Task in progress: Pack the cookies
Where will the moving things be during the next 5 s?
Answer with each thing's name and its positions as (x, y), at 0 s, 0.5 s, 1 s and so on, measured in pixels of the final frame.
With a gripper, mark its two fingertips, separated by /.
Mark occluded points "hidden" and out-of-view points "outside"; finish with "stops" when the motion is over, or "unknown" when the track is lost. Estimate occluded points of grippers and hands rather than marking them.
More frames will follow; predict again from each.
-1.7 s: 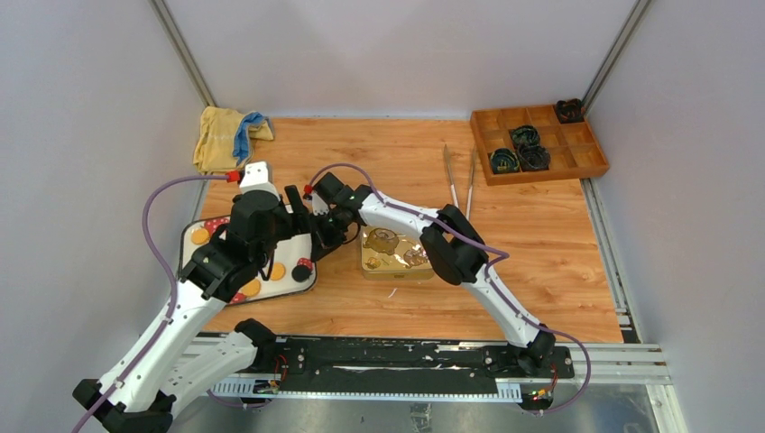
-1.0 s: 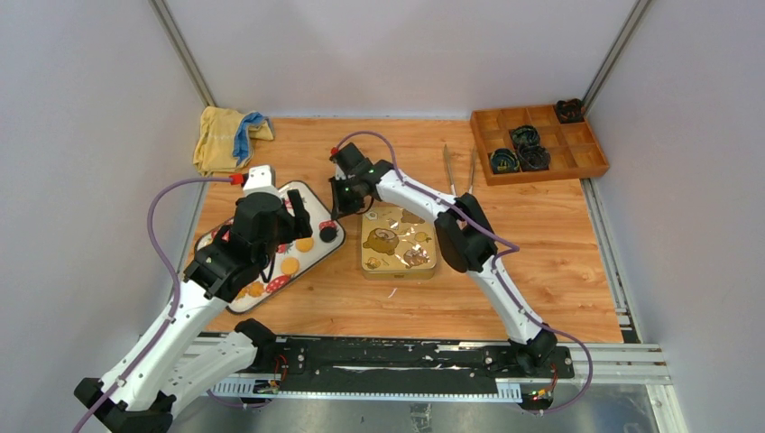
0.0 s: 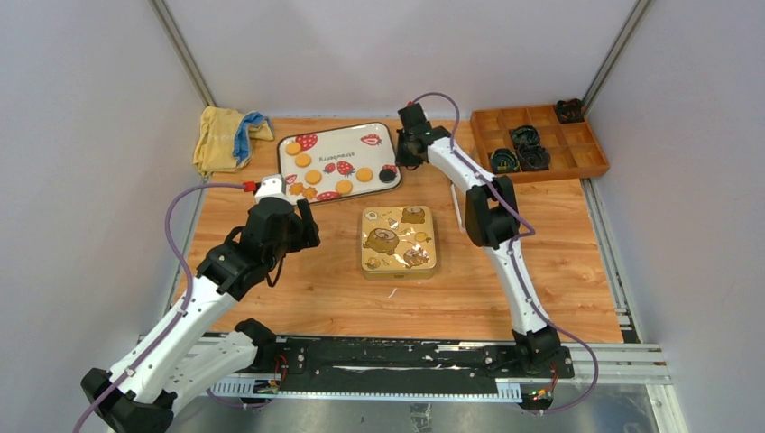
white strawberry tray with cookies: (338, 163) (365, 161) (373, 160) (373, 160) (372, 160) stops
metal tongs: (460, 187) (461, 190) (471, 192) (480, 193) stops
robot's right gripper: (400, 164)/(400, 164) (431, 174)/(431, 174) (456, 169)/(456, 169) (434, 168)/(436, 168) (431, 185)/(431, 185) (428, 171)/(429, 172) (452, 179)/(455, 179) (467, 189)/(470, 189) (472, 189)/(475, 189) (479, 188)/(486, 187) (475, 192)/(480, 191)

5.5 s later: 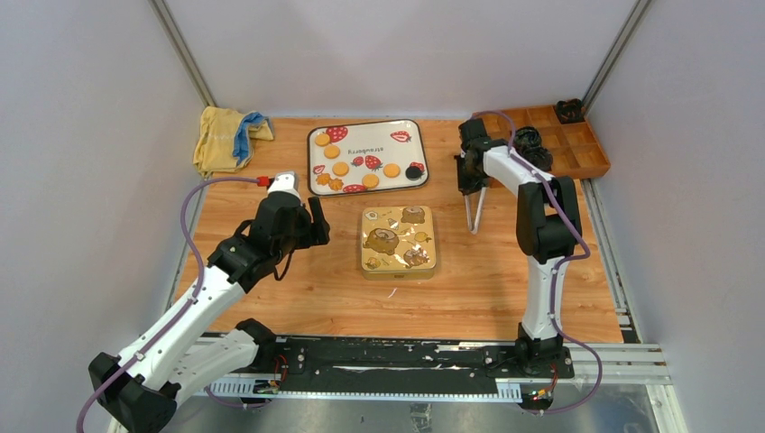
yellow bear-print cookie tin: (398, 242) (398, 242) (398, 242) (398, 242) (398, 242) (395, 242) (389, 243) (376, 245) stops
metal tongs: (475, 193) (452, 183) (445, 184) stops
robot's left gripper: (299, 228)/(328, 225) (298, 229)/(327, 225) (297, 231)/(326, 227) (306, 232)/(322, 230) (338, 237)/(338, 237) (354, 242)/(354, 242) (351, 242)/(351, 242) (336, 248)/(336, 248) (316, 240)/(316, 240) (300, 222)/(301, 222) (306, 221)/(307, 221)
robot's right gripper: (465, 193)/(465, 193) (443, 180)/(443, 180) (431, 185)/(440, 186) (433, 163)/(444, 164) (441, 218)/(441, 218) (440, 238)/(440, 238) (427, 245)/(427, 245) (412, 243)/(412, 243) (413, 239)/(413, 239) (412, 187)/(413, 186) (416, 180)/(416, 180)

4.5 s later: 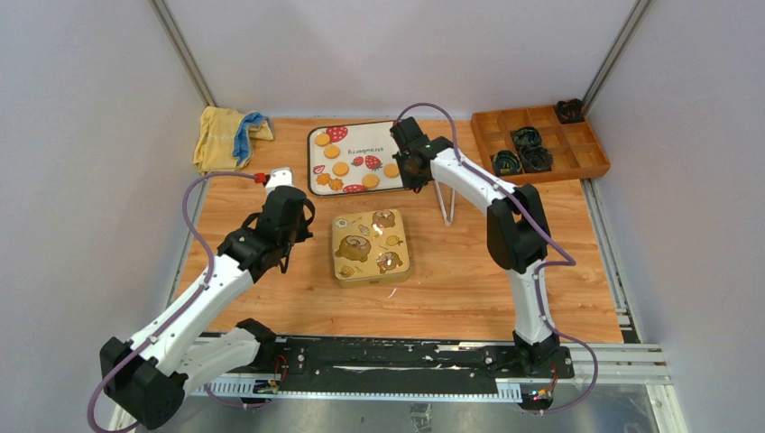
white strawberry tray with cookies: (367, 157) (367, 157) (370, 160) (375, 163) (383, 167) stops
robot's left gripper: (299, 222)/(300, 222) (306, 221)/(307, 221) (307, 222)/(308, 222) (308, 222)/(309, 222) (308, 223)/(310, 222) (313, 234)/(314, 234) (322, 252)/(322, 252) (339, 227)/(339, 227) (325, 222)/(326, 222) (311, 226)/(312, 226) (341, 212)/(341, 212)
robot's right gripper: (412, 187)/(413, 187) (416, 180)/(416, 180) (419, 188)/(419, 188) (426, 194)/(426, 194) (440, 191)/(440, 191) (440, 197)/(440, 197) (450, 224)/(450, 224) (459, 233)/(459, 233) (462, 236)/(462, 236) (472, 229)/(472, 229) (483, 232)/(483, 232)

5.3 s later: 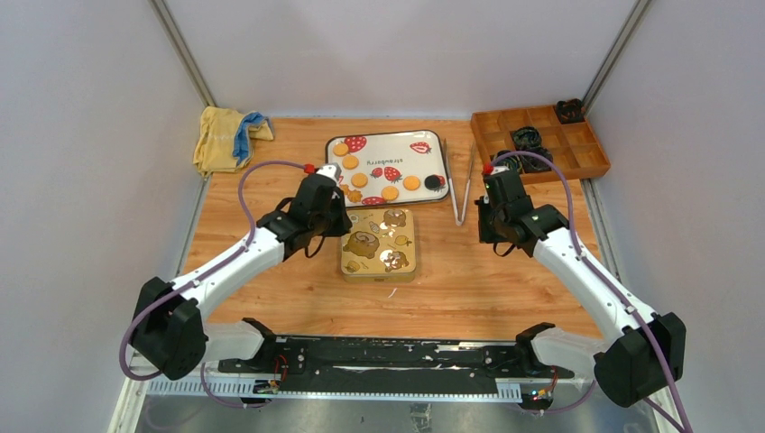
robot's left gripper: (350, 223)/(351, 223) (356, 235)/(356, 235) (359, 231)/(360, 231) (359, 231)/(360, 231) (354, 233)/(354, 233) (325, 216)/(325, 216) (338, 223)/(338, 223) (339, 206)/(339, 206) (333, 216)/(333, 216) (326, 218)/(327, 218) (317, 228)/(318, 228)
robot's right gripper: (483, 233)/(483, 233) (461, 220)/(461, 220) (415, 237)/(415, 237) (401, 268)/(401, 268) (399, 249)/(399, 249) (423, 214)/(423, 214) (435, 219)/(435, 219) (441, 220)/(441, 220) (453, 212)/(457, 212) stops

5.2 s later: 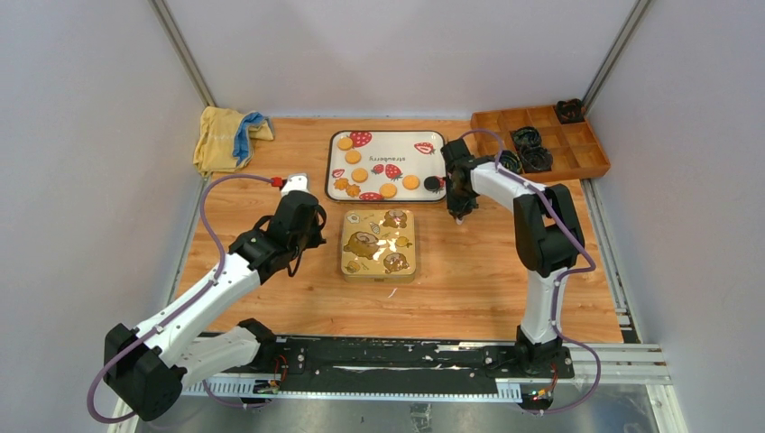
robot's left gripper: (317, 229)/(318, 229) (314, 227)/(316, 227) (308, 222)/(314, 222) (310, 217)/(315, 216) (308, 216)/(313, 215) (307, 216)/(312, 216) (302, 217)/(314, 216) (308, 197)/(322, 195) (339, 170)/(359, 172) (345, 207)/(365, 215) (333, 209)/(356, 214)
robot's right gripper: (456, 216)/(458, 216) (453, 217)/(467, 216) (454, 206)/(469, 206) (472, 199)/(485, 200) (464, 188)/(473, 189) (462, 190)/(472, 191) (459, 175)/(473, 177) (470, 153)/(484, 155) (459, 172)/(477, 171) (429, 205)/(449, 196) (428, 223)/(450, 213)

